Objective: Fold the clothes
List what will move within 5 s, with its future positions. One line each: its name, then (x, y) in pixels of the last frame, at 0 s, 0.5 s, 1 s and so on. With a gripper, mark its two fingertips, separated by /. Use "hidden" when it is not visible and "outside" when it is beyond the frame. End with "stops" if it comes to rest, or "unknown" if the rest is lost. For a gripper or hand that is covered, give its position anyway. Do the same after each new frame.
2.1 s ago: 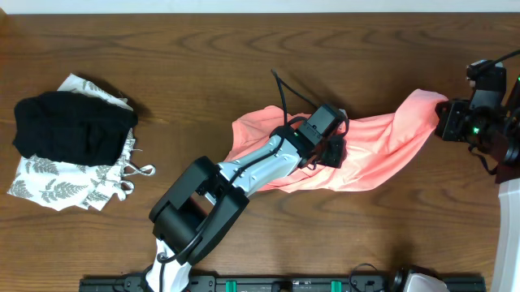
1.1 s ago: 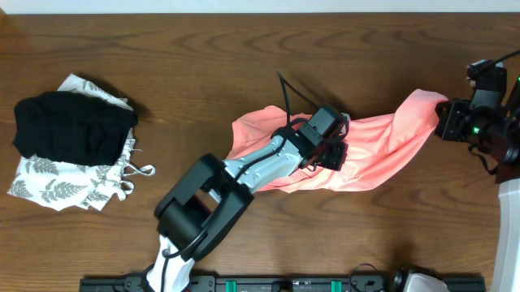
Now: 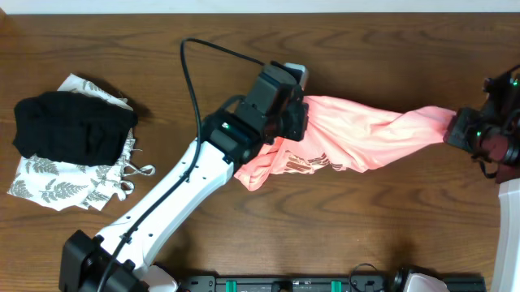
pink printed T-shirt: (335, 136) (324, 141) (316, 145) (314, 145) (311, 146) (311, 145) (313, 144) (315, 143) (316, 142) (319, 126) (323, 115)
robot's left gripper: (300, 110)/(301, 110) (284, 105)/(285, 105) (283, 105)/(284, 105) (283, 105)/(284, 105) (282, 105)/(283, 106) (282, 107)/(283, 107) (281, 106)/(282, 107) (278, 105)/(279, 106) (277, 108)/(277, 108) (271, 90)/(272, 91) (240, 78)/(241, 78)
robot's right gripper: (460, 126)/(460, 126) (447, 138)/(448, 138) (437, 126)/(438, 127) (425, 124)/(433, 127) (391, 129)/(400, 133) (374, 129)/(377, 131) (392, 107)/(392, 107) (411, 111)/(411, 111) (421, 113)/(421, 113) (417, 75)/(417, 75) (469, 70)/(469, 70)

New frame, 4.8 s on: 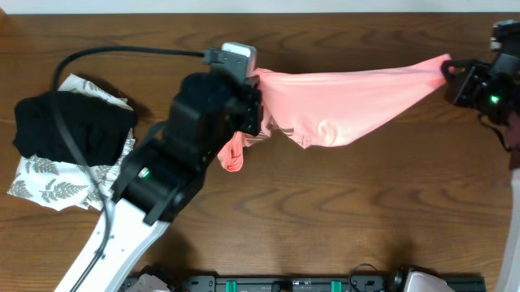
pink printed T-shirt: (323, 107) (323, 128) (323, 148) (335, 146) (342, 154) (344, 158) (346, 140) (343, 146) stops
robot's left gripper: (252, 79)/(253, 79) (210, 86)/(211, 86) (208, 102)/(210, 102) (229, 102)/(230, 102) (231, 110)/(232, 111) (243, 108)/(244, 108) (262, 52)/(263, 52) (240, 23)/(258, 26) (218, 62)/(242, 66) (227, 120)/(248, 122) (228, 131)/(247, 133)
robot's right gripper: (448, 65)/(448, 65) (480, 81)/(480, 81) (486, 97)/(486, 97) (497, 101)/(497, 101) outside outside (486, 65)/(486, 65) (446, 41)/(462, 45) (433, 66)/(462, 74) (424, 65)/(453, 72) (424, 64)/(453, 73)

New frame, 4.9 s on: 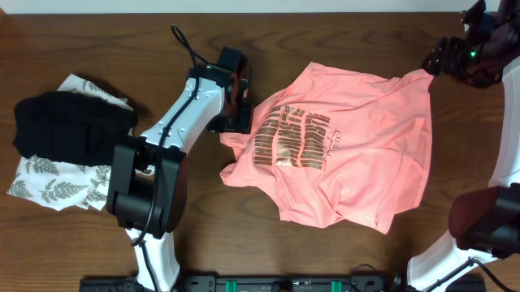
robot's left gripper: (227, 128)/(247, 130) (236, 135)/(237, 135) (227, 89)/(228, 89) (226, 134)/(244, 135) (232, 140)/(247, 142) (236, 144)/(237, 144) (224, 87)/(224, 87) (196, 81)/(213, 83) (208, 98)/(224, 99) (236, 107)/(241, 108) (241, 103)/(243, 104)
robot's right gripper: (424, 64)/(453, 73) (424, 64)/(453, 73) (424, 64)/(453, 73) (424, 64)/(453, 73) (424, 66)/(452, 75) (424, 66)/(452, 75) (424, 66)/(452, 76) (424, 68)/(451, 77) (420, 75)/(449, 84) (413, 76)/(443, 84) (413, 75)/(443, 84)

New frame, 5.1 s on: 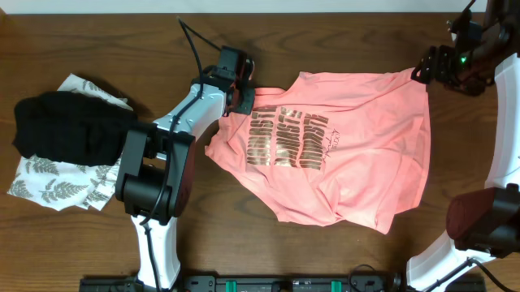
robot's left gripper: (240, 98)/(242, 99) (204, 56)/(215, 58) (200, 87)/(215, 89) (201, 94)/(220, 99) (204, 95)/(220, 100) (209, 86)/(210, 86) (206, 79)/(207, 79) (195, 81)/(202, 83) (208, 99)/(210, 99) (205, 82)/(214, 85) (171, 92)/(191, 95)

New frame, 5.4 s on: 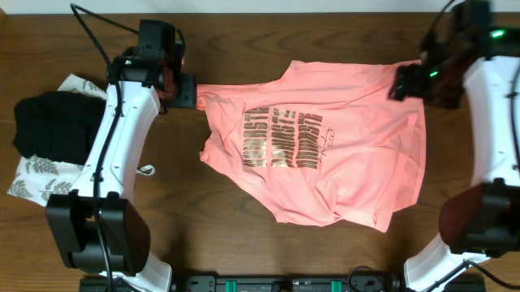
pink printed T-shirt: (324, 140) (324, 140) (323, 137) (319, 124) (315, 110) (316, 110) (317, 110) (317, 110) (317, 110) (318, 111) (321, 116)
robot's left gripper: (165, 95)/(191, 96) (236, 94)/(237, 94) (279, 117)/(280, 117) (272, 85)/(276, 87) (243, 70)/(258, 74) (234, 117)/(249, 120) (256, 167)/(270, 172) (261, 173)/(274, 178) stops
robot's right gripper: (388, 97)/(422, 102) (370, 114)/(370, 114) (371, 124)/(371, 124) (370, 96)/(370, 96) (381, 98)/(394, 104) (384, 122)/(405, 131) (360, 169)/(382, 175) (361, 186)/(371, 189) (360, 186)/(367, 188) (374, 196)/(374, 196) (409, 195)/(409, 195)

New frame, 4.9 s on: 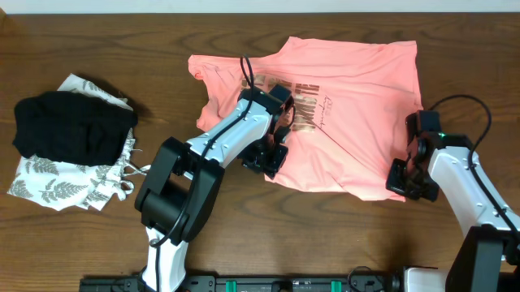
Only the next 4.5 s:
robot's left gripper: (261, 173)/(273, 178) (254, 173)/(280, 183) (265, 177)/(285, 183) (275, 187)/(278, 187) (258, 196)/(259, 196) (248, 201)/(253, 202) (247, 169)/(261, 172) (269, 180)/(286, 184) (274, 187)/(290, 188) (281, 192)/(284, 192)
robot's right gripper: (404, 193)/(404, 193) (417, 195)/(417, 195) (417, 194)/(417, 194) (417, 194)/(417, 194) (422, 196)/(422, 196) (427, 193)/(428, 194) (413, 186)/(437, 198) (389, 185)/(415, 195) stops

